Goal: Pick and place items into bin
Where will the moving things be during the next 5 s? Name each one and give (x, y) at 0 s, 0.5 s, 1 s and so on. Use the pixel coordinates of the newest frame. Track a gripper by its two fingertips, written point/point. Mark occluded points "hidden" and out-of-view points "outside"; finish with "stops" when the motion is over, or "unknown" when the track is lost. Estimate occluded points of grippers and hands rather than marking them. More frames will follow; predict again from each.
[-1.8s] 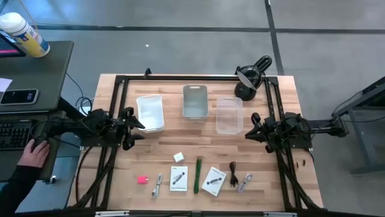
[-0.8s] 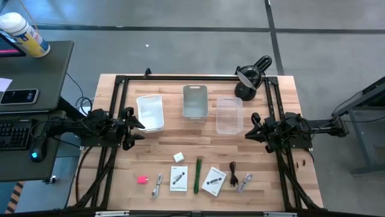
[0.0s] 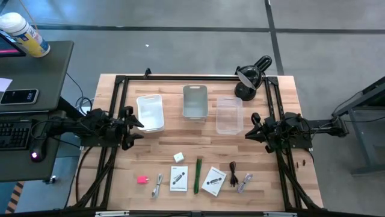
robot's left gripper: (143, 128)/(143, 138) (132, 117)/(128, 127) (133, 117)/(130, 127) (135, 119)/(130, 130) (141, 120)/(136, 130) (161, 109)/(162, 119) (166, 134)/(162, 143) (177, 156)/(173, 165) (181, 156)/(179, 164) (180, 154)/(180, 163) (174, 166)/(172, 175)
robot's right gripper: (245, 137)/(245, 136) (245, 137)/(245, 135) (253, 113)/(252, 112) (252, 114)/(251, 114) (266, 114)/(265, 113) (254, 119)/(253, 118) (243, 123)/(243, 122) (243, 120)/(243, 120) (244, 136)/(242, 133) (243, 147)/(238, 138) (242, 150)/(238, 141)

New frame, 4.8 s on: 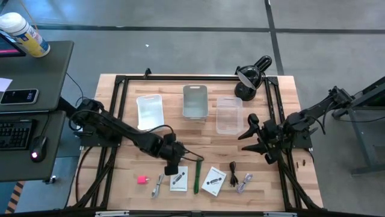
white bundled cable: (157, 186) (157, 186) hidden hidden hidden hidden hidden hidden hidden hidden (152, 112)
robot's left gripper: (180, 153)/(180, 162) (161, 176)/(160, 185) (157, 181)/(159, 190) (157, 183)/(161, 190) (160, 181)/(163, 189) (159, 179)/(161, 187) (160, 180)/(160, 181) (165, 173)/(165, 174) (165, 152)/(166, 152) (151, 111)/(151, 111) (152, 106)/(152, 106)
robot's right gripper: (242, 148)/(238, 140) (240, 150)/(236, 142) (237, 143)/(235, 134) (237, 142)/(235, 134) (236, 140)/(235, 133) (236, 140)/(235, 133) (236, 140)/(235, 133) (236, 140)/(235, 134) (236, 141)/(235, 134) (235, 132)/(235, 126) (234, 128)/(235, 122)

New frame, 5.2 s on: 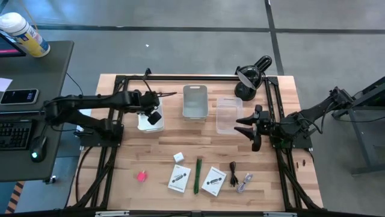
black bundled cable: (233, 174) (233, 174) (233, 174) (233, 174) (233, 174) (233, 174) (233, 174) (233, 174) (233, 174) (230, 170) (222, 159)
robot's left gripper: (152, 108)/(152, 108) (151, 107)/(153, 110) (162, 108)/(163, 113) (178, 126)/(176, 132) (176, 133)/(173, 139) (176, 131)/(174, 137) (176, 131)/(174, 137) (173, 132)/(171, 137) (173, 131)/(171, 137) (173, 131)/(171, 137) (170, 126)/(169, 132)
robot's right gripper: (234, 127)/(235, 121) (235, 126)/(236, 120) (234, 132)/(235, 125) (240, 147)/(240, 142) (241, 165)/(241, 160) (236, 174)/(238, 170) (230, 173)/(233, 170) (232, 170)/(235, 168) (232, 169)/(235, 166) (230, 166)/(230, 165) (218, 152)/(218, 152)

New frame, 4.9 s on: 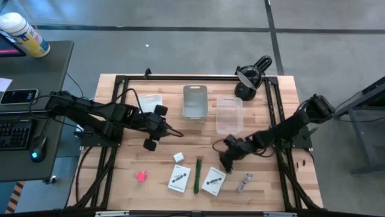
black bundled cable: (225, 162) (214, 153) (209, 155) (203, 151) (203, 151) (203, 151) (203, 151) (203, 151) (202, 152) (202, 151) hidden
robot's left gripper: (172, 128)/(170, 133) (169, 126)/(168, 132) (169, 125)/(168, 131) (179, 133)/(176, 139) (194, 145)/(191, 149) (204, 148)/(200, 151) (204, 151)/(200, 153) (206, 149)/(202, 152) (204, 152)/(200, 155) (203, 151)/(200, 153) (203, 149)/(202, 149)
robot's right gripper: (222, 156)/(222, 156) (210, 147)/(211, 147) (208, 152)/(209, 150) (206, 149)/(206, 146) (224, 142)/(224, 138) (244, 135)/(244, 132) (248, 134)/(248, 131) stops

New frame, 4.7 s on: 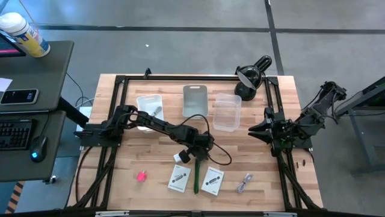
black bundled cable: (202, 150) hidden hidden hidden hidden hidden hidden hidden (150, 113) (152, 114) (153, 114)
robot's left gripper: (202, 151)/(201, 151) (206, 145)/(206, 146) (201, 131)/(201, 131) (186, 115)/(186, 115) (180, 101)/(180, 101) (163, 99)/(163, 99) (155, 104)/(155, 104) (152, 108)/(152, 108) (152, 110)/(152, 110) (152, 109)/(155, 114) (160, 100)/(161, 105)
robot's right gripper: (248, 133)/(248, 130) (248, 133)/(248, 130) (248, 134)/(248, 131) (248, 134)/(248, 130) (248, 134)/(248, 131) (248, 134)/(248, 131) (248, 130)/(247, 127) (248, 130)/(247, 127) (248, 130)/(247, 127) (248, 134)/(247, 131) (249, 159)/(248, 156)

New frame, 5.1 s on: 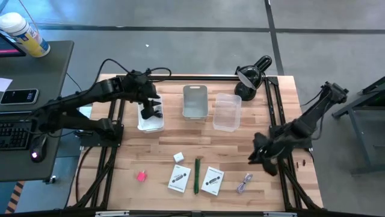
lavender bundled cable: (245, 183) (245, 183) (245, 183) (245, 183) (245, 183) (245, 181) (238, 170) (223, 155) (211, 145) (204, 140) (203, 145)
robot's right gripper: (249, 164)/(248, 161) (248, 181)/(247, 178) (248, 182)/(245, 176) (246, 184)/(241, 176) (248, 185)/(245, 177) (248, 181)/(247, 179) (241, 172)/(241, 169) (225, 151)/(225, 149) (212, 144)/(212, 142) (207, 144)/(207, 142) (207, 148)/(207, 145)

